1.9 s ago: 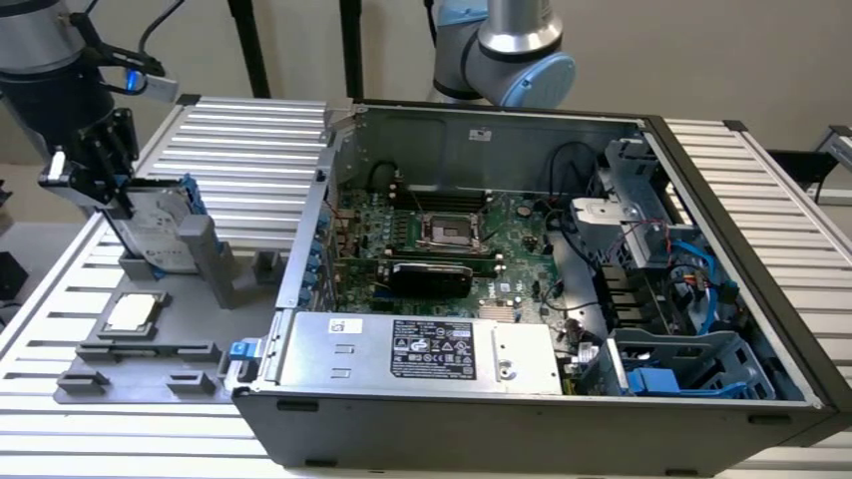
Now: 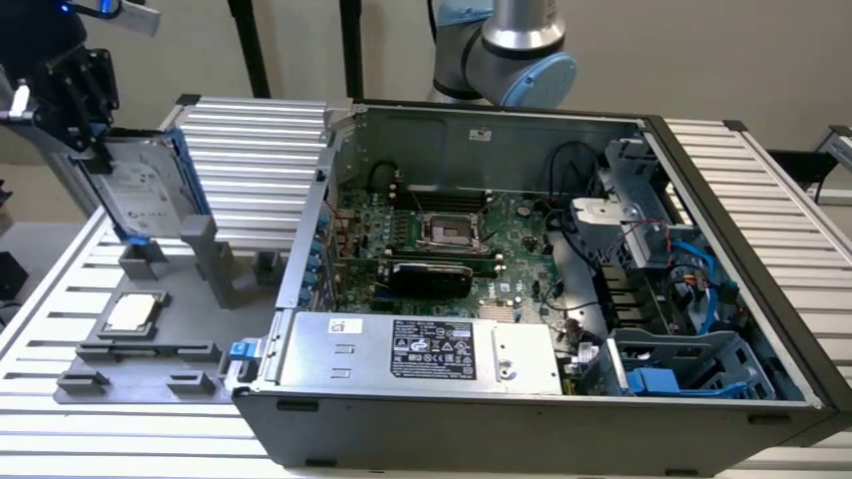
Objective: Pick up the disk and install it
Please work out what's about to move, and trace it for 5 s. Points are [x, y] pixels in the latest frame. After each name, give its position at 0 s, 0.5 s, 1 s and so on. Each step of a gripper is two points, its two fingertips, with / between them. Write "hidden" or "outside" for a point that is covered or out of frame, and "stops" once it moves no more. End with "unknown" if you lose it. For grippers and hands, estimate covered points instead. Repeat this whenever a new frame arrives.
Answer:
hard disk in blue caddy: [149, 185] [150, 167] [151, 149] [152, 132] [159, 114] [174, 96] [189, 79] [205, 77] [223, 81] [241, 86] [259, 91]
black two-finger gripper: [100, 173]/[108, 160] [100, 153]/[108, 141] [101, 134]/[109, 122] [101, 114]/[109, 103] [107, 94]/[115, 84] [121, 75]/[129, 65] [134, 55]/[142, 45] [151, 52]/[158, 43] [170, 55]/[176, 46] [189, 59]/[196, 50] [210, 64]/[216, 55]

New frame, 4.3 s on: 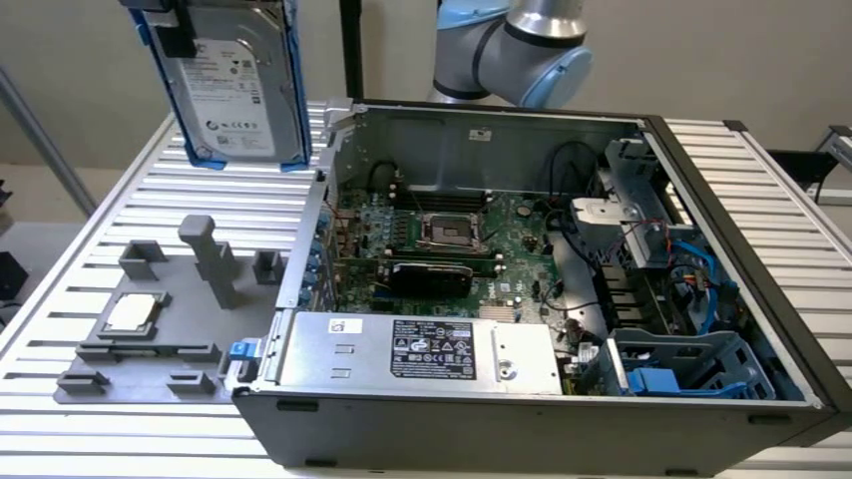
hard disk in blue caddy: [234, 84] [252, 89] [273, 94] [300, 99] [327, 104] [356, 108] [386, 113] [416, 117] [448, 122] [483, 129] [512, 137]
black two-finger gripper: [181, 57]/[188, 48] [202, 62]/[208, 53] [226, 67]/[230, 58] [253, 73]/[258, 63] [281, 78]/[285, 68] [311, 83]/[313, 73] [342, 89]/[343, 79] [375, 94]/[376, 83] [409, 99]/[409, 87] [443, 106]/[441, 93] [473, 114]/[471, 102]

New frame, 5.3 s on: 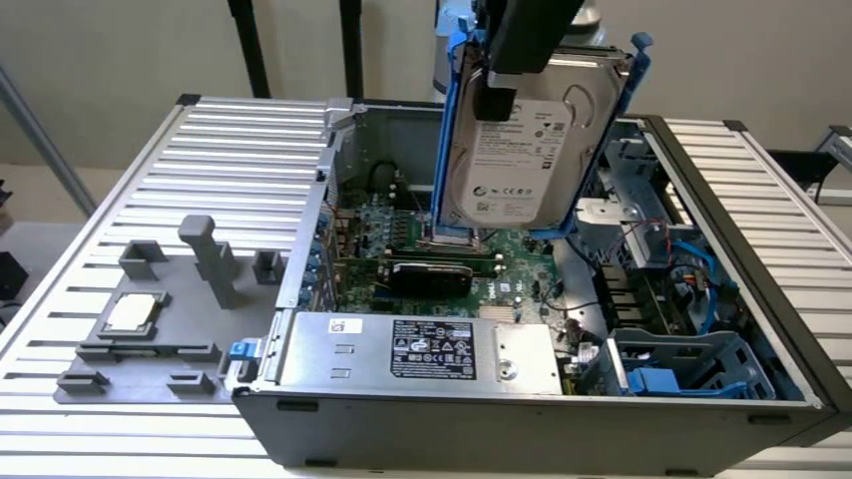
hard disk in blue caddy: [530, 141] [556, 151] [582, 163] [608, 174] [641, 185] [673, 197] [705, 208] [738, 219] [757, 228] [767, 235] [776, 242]
black two-finger gripper: [491, 120]/[489, 106] [518, 131]/[514, 117] [546, 143]/[541, 128] [576, 156]/[570, 140] [617, 168]/[608, 152] [658, 181]/[647, 164] [698, 194]/[686, 176] [739, 206]/[725, 188] [763, 216]/[747, 197] [776, 223]/[759, 204] [789, 231]/[771, 211]

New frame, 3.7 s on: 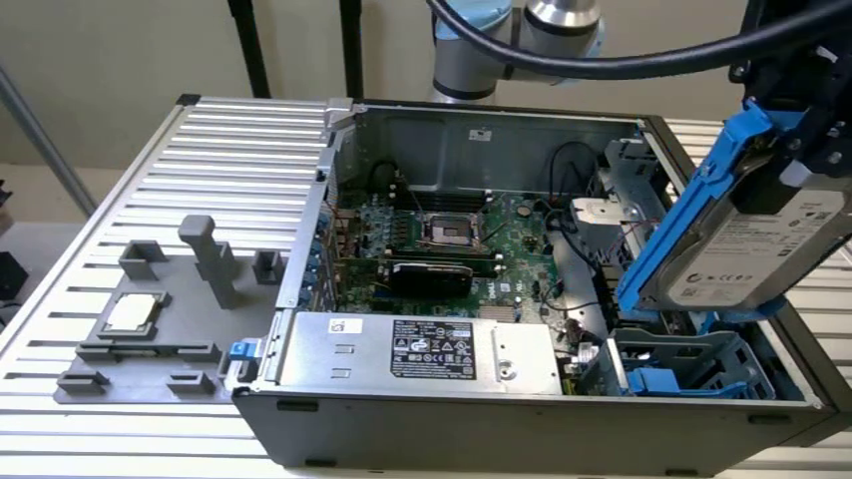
hard disk in blue caddy: [751, 224] [761, 231] [770, 237] [780, 244] [790, 251] [786, 254] [778, 256] [769, 262] [759, 270] [749, 279] [743, 284]
black two-finger gripper: [755, 212]/[740, 193] [768, 219]/[752, 200] [781, 226]/[764, 207] [794, 233]/[776, 214] [807, 241]/[788, 221] [801, 244]/[783, 224] [791, 247]/[773, 227] [780, 253]/[763, 233] [768, 261]/[752, 241] [757, 270]/[741, 250] [750, 276]/[735, 256]

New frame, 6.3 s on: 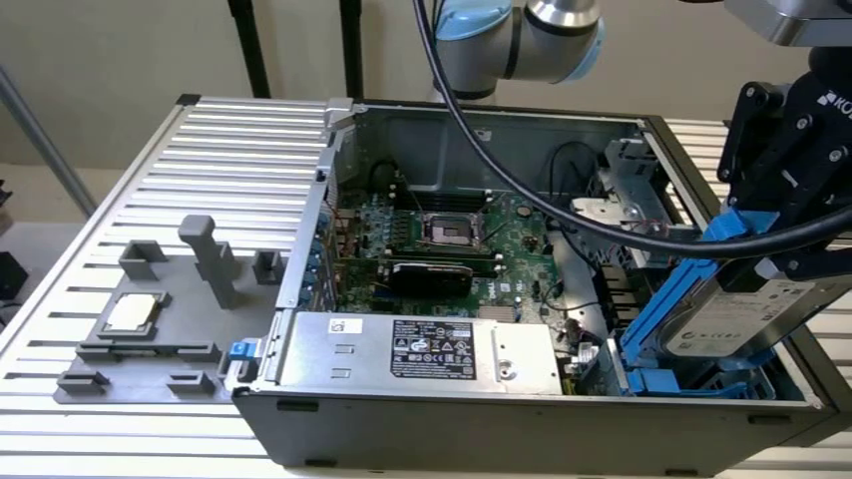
hard disk in blue caddy: [731, 294] [730, 295] [728, 295] [726, 296] [725, 297] [724, 297] [722, 297] [720, 297] [718, 298] [714, 302] [689, 333]
black two-finger gripper: [736, 290]/[722, 269] [735, 290]/[720, 269] [733, 290]/[719, 269] [732, 291]/[717, 270] [730, 292]/[715, 271] [728, 293]/[714, 271] [726, 293]/[711, 271] [724, 293]/[709, 271] [722, 294]/[707, 273] [718, 298]/[703, 277] [714, 303]/[694, 273]

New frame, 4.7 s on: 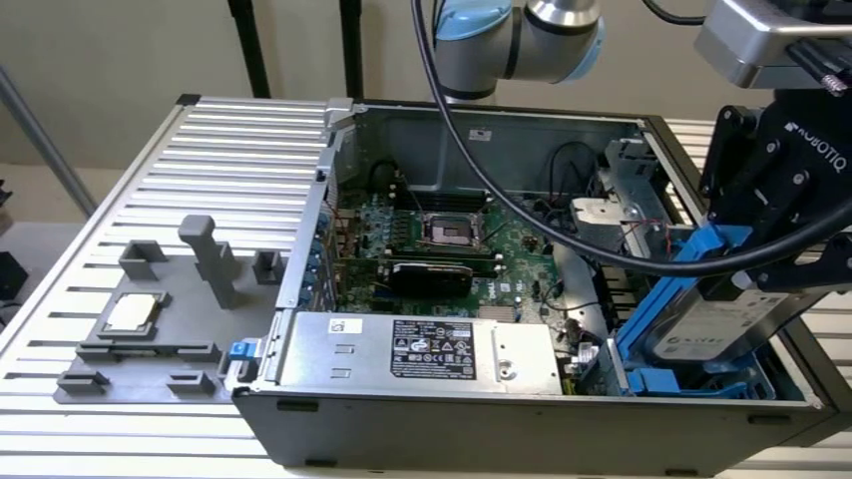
hard disk in blue caddy: [711, 305] [675, 351] [654, 379] stops
black two-finger gripper: [715, 301]/[700, 279] [714, 305]/[690, 269] [713, 308]/[684, 263] [712, 309]/[684, 263] [712, 309]/[684, 263] [721, 311]/[692, 265] [735, 314]/[705, 269] [750, 318]/[718, 272] [764, 322]/[731, 275] [772, 326]/[738, 279] [753, 331]/[721, 286]

